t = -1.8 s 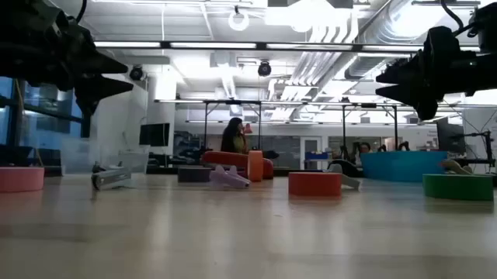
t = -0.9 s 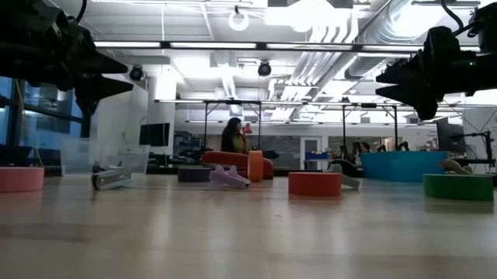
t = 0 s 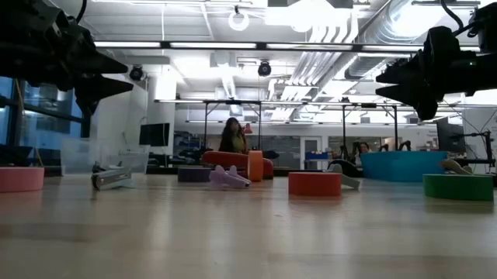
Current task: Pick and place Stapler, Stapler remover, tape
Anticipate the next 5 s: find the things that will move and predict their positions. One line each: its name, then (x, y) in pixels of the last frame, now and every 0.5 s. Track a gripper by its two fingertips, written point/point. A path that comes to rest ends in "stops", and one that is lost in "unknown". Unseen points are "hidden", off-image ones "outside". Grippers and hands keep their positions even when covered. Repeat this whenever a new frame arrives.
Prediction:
robot's right gripper: (376, 82)/(375, 92) (376, 81)/(375, 92) (376, 82)/(375, 92) (375, 80)/(376, 94) (385, 85)/(390, 98) (408, 104)/(421, 113) (426, 121)/(439, 125) (427, 136)/(435, 137) (455, 144)/(460, 143) (469, 153)/(467, 151) (467, 161)/(462, 159)

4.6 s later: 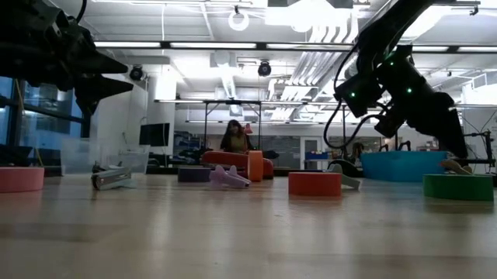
beige staple remover: (464, 175) (464, 175) (464, 175) hidden hidden hidden hidden (445, 152) (414, 129) (407, 118) (404, 122)
brown staple remover: (453, 174) (453, 174) (453, 174) (446, 174) (436, 174) stops
robot's right gripper: (471, 154)/(465, 152) (467, 160)/(463, 159) (476, 159)/(471, 156) (482, 178)/(475, 174) (477, 183)/(471, 178) (476, 182)/(473, 180) (470, 173)/(470, 171) (442, 149)/(445, 148) (403, 125)/(405, 126) (396, 113)/(400, 115) (395, 120)/(402, 120)

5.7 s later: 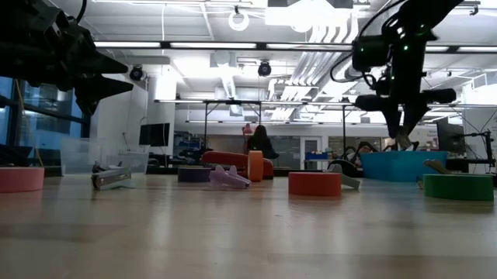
brown staple remover: (436, 174) (436, 174) (436, 174) (436, 174) (436, 174) (436, 174) (436, 174) (436, 174) (436, 174) (436, 174) (424, 170)
robot's right gripper: (394, 138)/(403, 137) (390, 156)/(399, 155) (390, 156)/(400, 155) (387, 157)/(404, 155) (383, 148)/(404, 146) (372, 135)/(390, 140) (412, 134)/(427, 139) (446, 154)/(450, 156) (438, 173)/(442, 175) (439, 178)/(442, 179) (430, 172)/(432, 173)

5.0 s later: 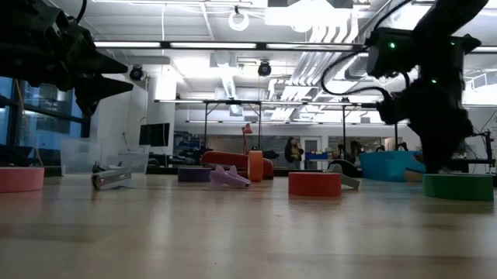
brown staple remover: (424, 170) (384, 136) (387, 138) (390, 141) (392, 143) hidden hidden hidden hidden hidden hidden
robot's right gripper: (430, 172)/(432, 173) (387, 135)/(391, 136) (388, 129)/(394, 129) (392, 141)/(399, 141) (387, 144)/(399, 144) (375, 135)/(394, 137) (351, 115)/(360, 122) (342, 105)/(340, 110) (352, 137)/(344, 141) (366, 166)/(350, 164) (340, 179)/(328, 173)

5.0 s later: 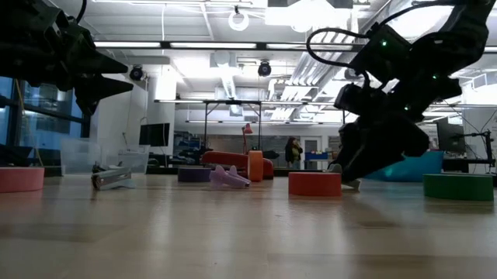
grey staple remover: (341, 177) (341, 177) (340, 177) (333, 158) (330, 138) (351, 133) (365, 135) (377, 138) (391, 141) (400, 146) (398, 151)
robot's right gripper: (340, 179)/(328, 173) (334, 180)/(326, 176) (329, 177)/(326, 175) (314, 162)/(314, 162) (320, 134)/(324, 135) (345, 133)/(351, 134) (357, 137)/(364, 137) (370, 138)/(377, 139) (390, 142)/(399, 142) (394, 145)/(403, 145) (392, 148)/(402, 148)

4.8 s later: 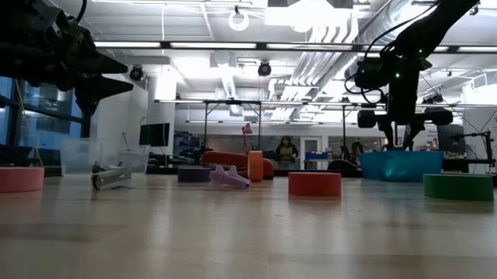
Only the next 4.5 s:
robot's right gripper: (392, 148)/(402, 148) (388, 148)/(404, 148) (377, 145)/(403, 146) (365, 128)/(389, 131) (355, 105)/(375, 111) (365, 68)/(370, 85) (402, 76)/(389, 99) (443, 108)/(421, 130) outside/(464, 176) (477, 182)/(444, 188)

